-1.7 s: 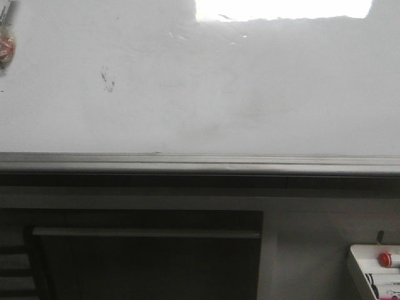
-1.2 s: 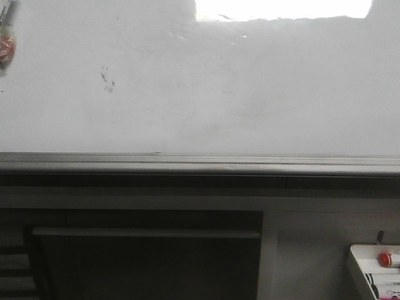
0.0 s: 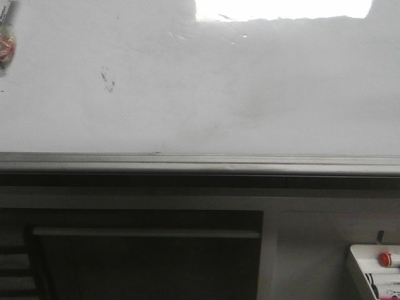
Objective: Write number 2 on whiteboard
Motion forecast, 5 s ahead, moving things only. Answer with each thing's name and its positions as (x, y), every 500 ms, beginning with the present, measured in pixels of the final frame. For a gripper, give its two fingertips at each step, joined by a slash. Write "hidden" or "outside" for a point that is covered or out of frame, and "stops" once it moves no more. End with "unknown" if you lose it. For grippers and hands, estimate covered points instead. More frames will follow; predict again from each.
whiteboard marker with taped red magnet: (3, 32) (3, 32) (3, 32) (3, 32) (3, 32) (3, 32) (3, 33) (5, 31) (16, 13) (118, 36) (125, 37)
left gripper: outside outside outside outside (3, 61)/(0, 25) (13, 70)/(4, 24) (6, 72)/(6, 33) (0, 60)/(3, 36) (0, 50)/(0, 28) (80, 95)/(84, 66) (82, 98)/(88, 67)
right gripper: outside outside outside outside outside outside outside outside outside (323, 37)/(319, 9) (187, 48)/(194, 18)

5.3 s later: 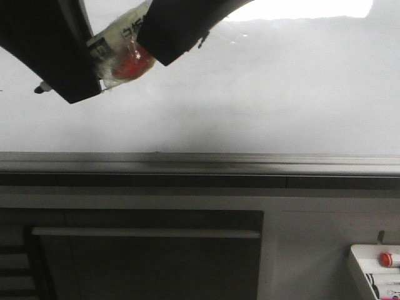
whiteboard marker with taped red magnet: (130, 34) (132, 30) (137, 12) (176, 1) (370, 2) (357, 6) (274, 22) (234, 12) (246, 36) (225, 76) (238, 62)
left gripper: (86, 96)/(91, 64) (89, 92)/(94, 58) (87, 79)/(96, 41) (47, 13)/(47, 0) outside outside outside outside outside outside outside
right gripper: (152, 52)/(161, 22) (153, 50)/(162, 22) (158, 26)/(166, 6) outside outside outside (287, 27)/(308, 32) (247, 10)/(266, 16) (259, 34)/(277, 41) (234, 76)/(252, 82) (251, 62)/(269, 69)

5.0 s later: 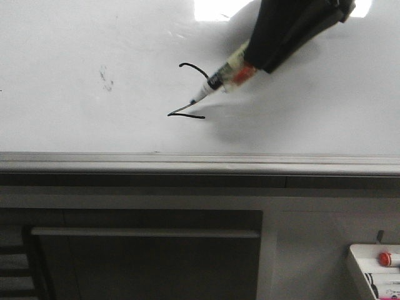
whiteboard marker with taped red magnet: (238, 62) (201, 1) (222, 1) (253, 2) (251, 2) (157, 6) (62, 11) (6, 17) (8, 26) stops
left gripper: outside outside (150, 81)/(152, 34) (208, 59)/(209, 25) (206, 50)/(208, 17) (127, 48)/(128, 20) (47, 45)/(48, 23) (1, 54)/(0, 31) (5, 71)/(0, 32) outside outside

